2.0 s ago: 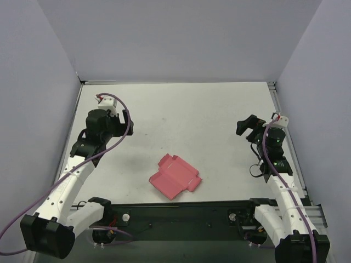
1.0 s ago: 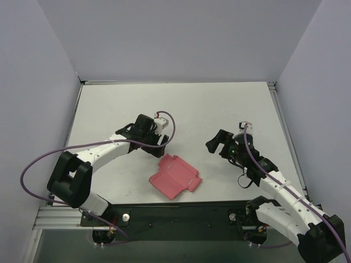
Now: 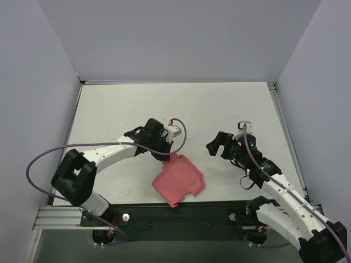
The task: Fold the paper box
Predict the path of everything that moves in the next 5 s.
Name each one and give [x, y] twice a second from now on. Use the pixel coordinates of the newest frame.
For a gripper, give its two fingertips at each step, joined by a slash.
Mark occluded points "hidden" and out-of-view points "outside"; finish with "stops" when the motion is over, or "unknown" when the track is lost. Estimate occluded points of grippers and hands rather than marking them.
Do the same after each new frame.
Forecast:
pink paper box: [178, 179] [177, 171] [177, 171] [177, 171] [175, 167] [180, 169] [177, 171] [176, 170] [175, 169] [174, 171] [174, 179]
robot's left gripper: [169, 159]/[169, 159] [165, 149]/[165, 149] [163, 148]/[163, 148] [164, 149]/[164, 149] [158, 139]/[166, 149] [146, 145]/[158, 149] [154, 156]/[162, 158] [152, 169]/[161, 172] [159, 170]/[159, 170] [160, 172]/[160, 172] [148, 161]/[159, 164]
robot's right gripper: [207, 146]/[224, 148] [196, 146]/[211, 138] [184, 161]/[197, 147] [187, 155]/[192, 149] [188, 154]/[190, 152] [192, 158]/[194, 156] [190, 157]/[191, 155] [187, 156]/[189, 155] [184, 159]/[186, 158] [181, 163]/[183, 161] [183, 166]/[184, 164]

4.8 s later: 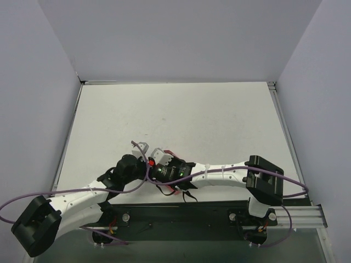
pink paper box: [173, 172] [175, 186] [175, 189] [175, 188] [175, 185] stops
robot's left gripper: [153, 169]/[162, 171] [140, 155]/[152, 156] [146, 157]/[157, 159] [156, 162]/[165, 165] [160, 162]/[168, 167] [162, 160]/[169, 165] [167, 163]/[171, 168] [169, 163]/[173, 168] [170, 163]/[175, 169] [171, 162]/[176, 168] [173, 163]/[175, 165]
robot's right gripper: [182, 163]/[183, 161] [183, 170]/[184, 168] [181, 171]/[183, 169] [183, 168]/[184, 166] stops

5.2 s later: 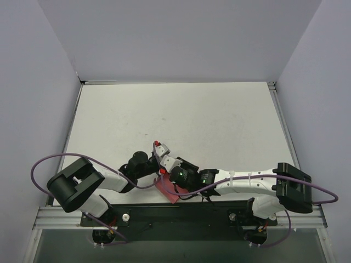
robot's left gripper: [174, 163]/[175, 164] [169, 164]/[169, 164] [162, 162]/[163, 163] [162, 163]/[163, 163] [162, 163]/[163, 163] [163, 163]/[163, 164] [163, 162]/[164, 162] [162, 163]/[164, 164] [157, 163]/[167, 168] [146, 155]/[157, 158] [155, 159]/[165, 161]
robot's right gripper: [183, 168]/[187, 163] [183, 168]/[197, 159] [186, 159]/[196, 158] [171, 156]/[177, 155] [169, 163]/[173, 162] stops

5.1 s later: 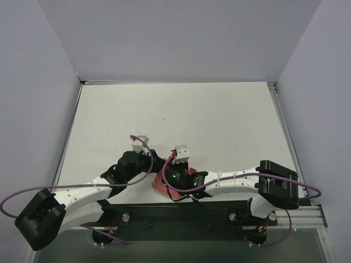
robot's right gripper: [171, 163]/[175, 163] [171, 163]/[175, 163] [168, 165]/[177, 163] [170, 170]/[185, 169] [178, 171]/[192, 171] [181, 169]/[193, 170] [180, 165]/[191, 167] [180, 166]/[190, 168] [179, 162]/[188, 164] [179, 160]/[186, 163] [179, 161]/[183, 162]

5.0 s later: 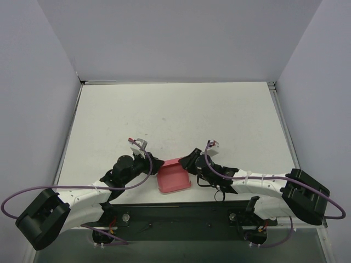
robot's left gripper: [158, 159]/[164, 161] [158, 157]/[164, 160] [155, 152]/[166, 156] [148, 157]/[159, 157] [149, 163]/[160, 162] [151, 164]/[160, 163] [154, 163]/[160, 162] [155, 162]/[159, 161] [154, 158]/[158, 158] stops
robot's right gripper: [179, 161]/[183, 162] [179, 161]/[192, 164] [190, 157]/[206, 157] [190, 162]/[202, 158] [188, 163]/[199, 158] [188, 160]/[196, 157] [187, 160]/[192, 158] [183, 160]/[187, 159] [191, 155]/[204, 152] [194, 160]/[204, 156] [186, 166]/[195, 161]

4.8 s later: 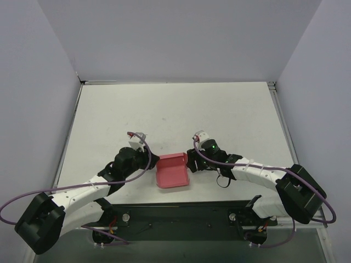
robot's left gripper: [155, 156]/[159, 157] [156, 159]/[160, 161] [153, 160]/[156, 162] [152, 159]/[156, 160] [148, 165]/[157, 168] [151, 165]/[159, 168] [151, 163]/[159, 166] [154, 161]/[158, 163] [155, 161]/[157, 162] stops
robot's right gripper: [188, 165]/[197, 160] [183, 165]/[191, 159] [186, 165]/[198, 156] [196, 165]/[208, 159] [192, 167]/[204, 160] [189, 168]/[200, 160] [187, 167]/[196, 159] [185, 166]/[193, 159] [184, 165]/[190, 158] [183, 166]/[188, 160] [182, 165]/[186, 161]

